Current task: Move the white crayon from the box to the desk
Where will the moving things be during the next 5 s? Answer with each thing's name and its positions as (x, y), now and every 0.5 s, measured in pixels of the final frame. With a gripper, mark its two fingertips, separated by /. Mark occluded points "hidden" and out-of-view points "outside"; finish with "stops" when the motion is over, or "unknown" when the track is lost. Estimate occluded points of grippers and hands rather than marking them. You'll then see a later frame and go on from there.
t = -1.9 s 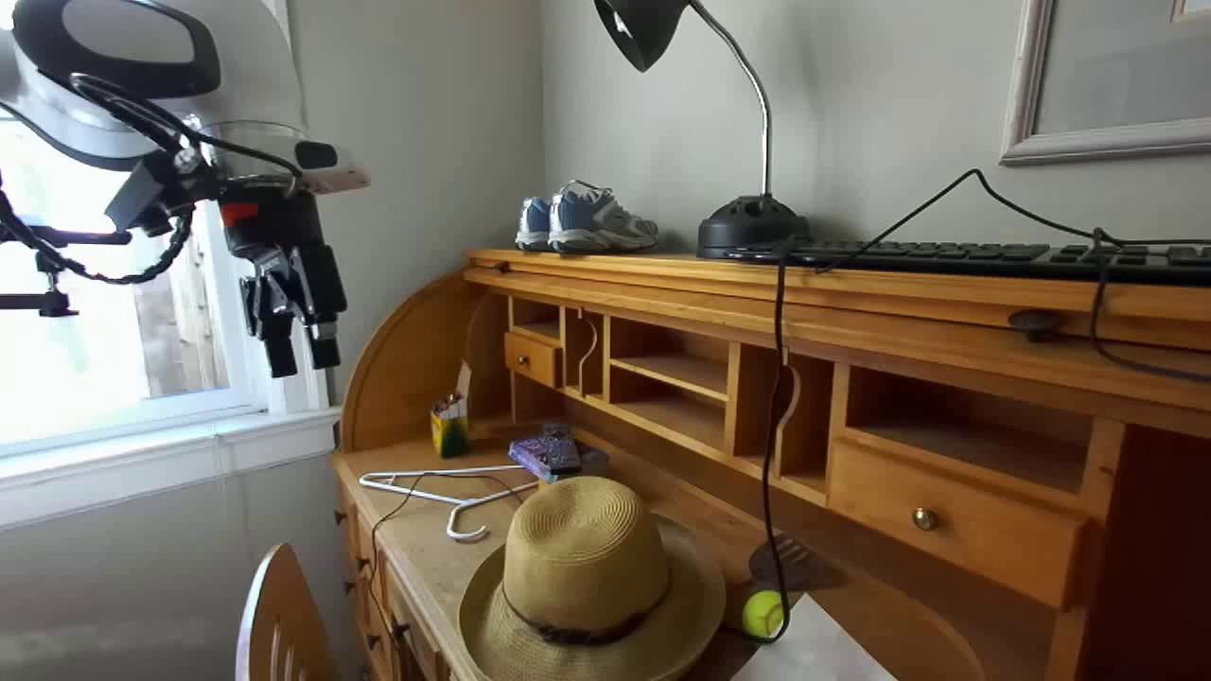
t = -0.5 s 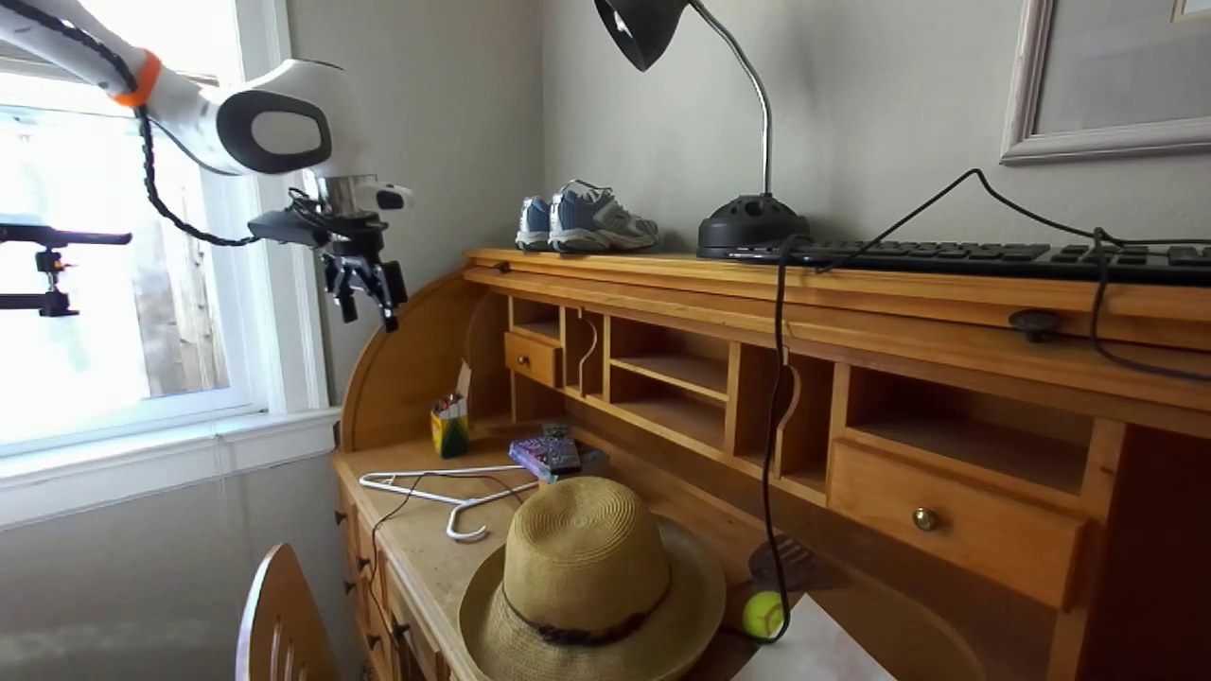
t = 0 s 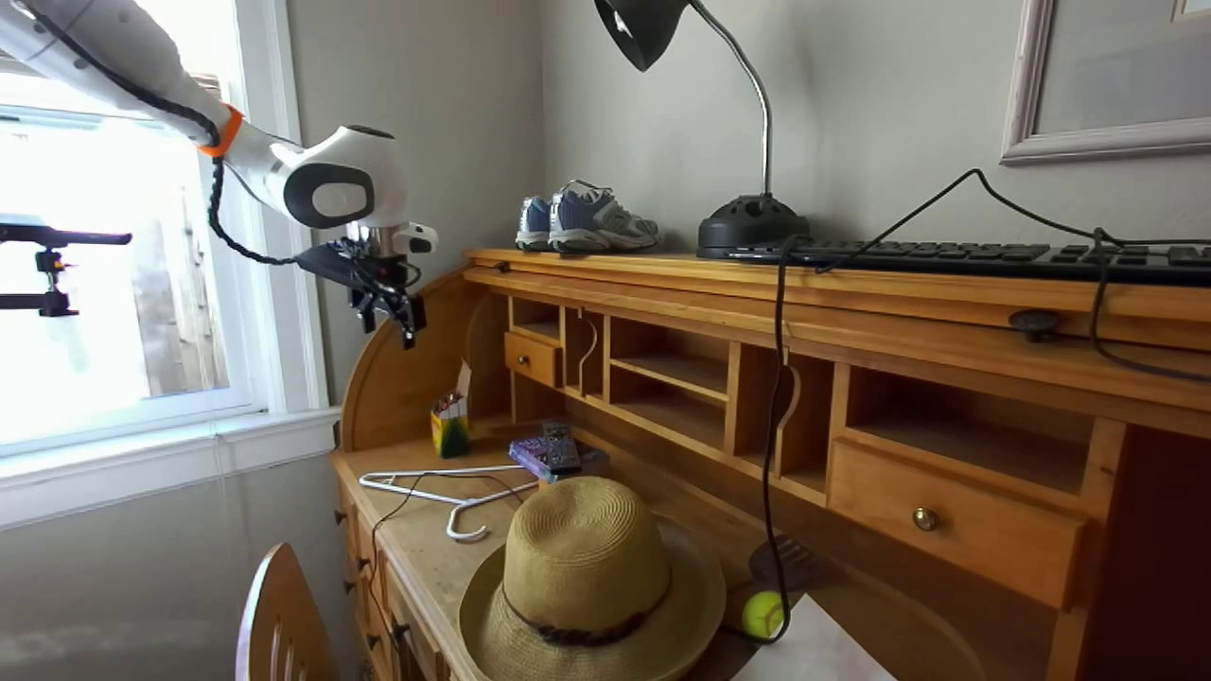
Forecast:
gripper: (410, 350)/(373, 335) (424, 367)/(387, 352) (436, 384)/(407, 364) (436, 383)/(407, 363) (424, 400)/(400, 378) (438, 404)/(424, 387) (442, 408)/(433, 394) (444, 408)/(438, 399) stops

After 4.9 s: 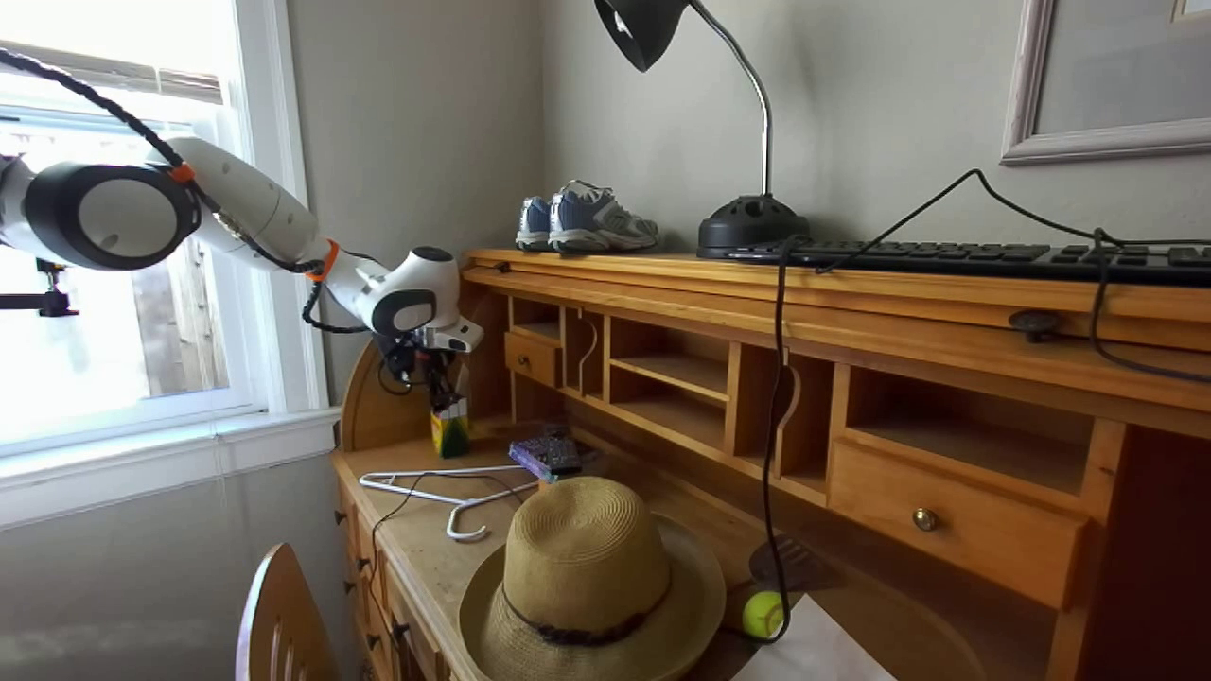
white crayon: (443, 422) (441, 416) (439, 411) (428, 380) (420, 367) (421, 391) (426, 426) (422, 441) (416, 443) (427, 458) (438, 474)
gripper: (441, 412)/(437, 407) (440, 411)/(439, 410) (438, 396)/(437, 395) (427, 370)/(425, 369) (417, 348)/(416, 347) (409, 375)/(408, 374) (424, 406)/(423, 405) (425, 419)/(424, 418) (425, 417)/(423, 416) (434, 441)/(432, 441) (443, 457)/(441, 457)

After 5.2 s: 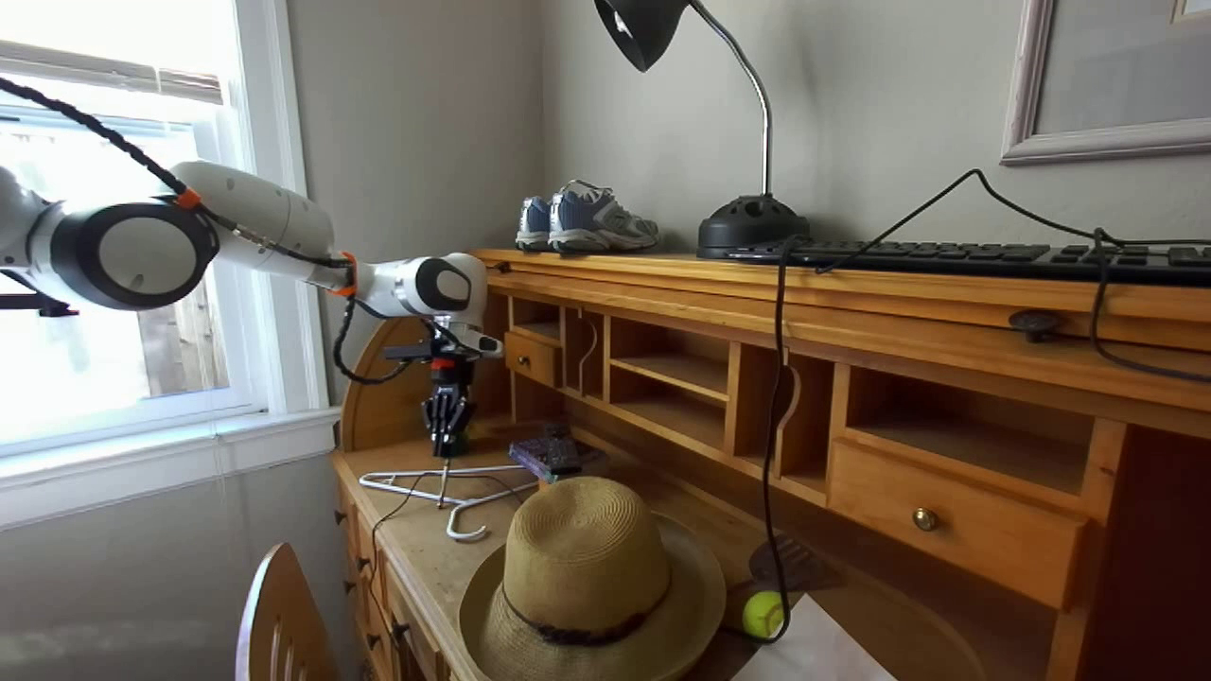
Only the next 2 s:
white crayon: (443, 481) (483, 504) (496, 509) stops
gripper: (447, 458)/(443, 458) (459, 450)/(439, 449) (462, 408)/(437, 404) (458, 379)/(442, 371) (462, 349)/(442, 343)

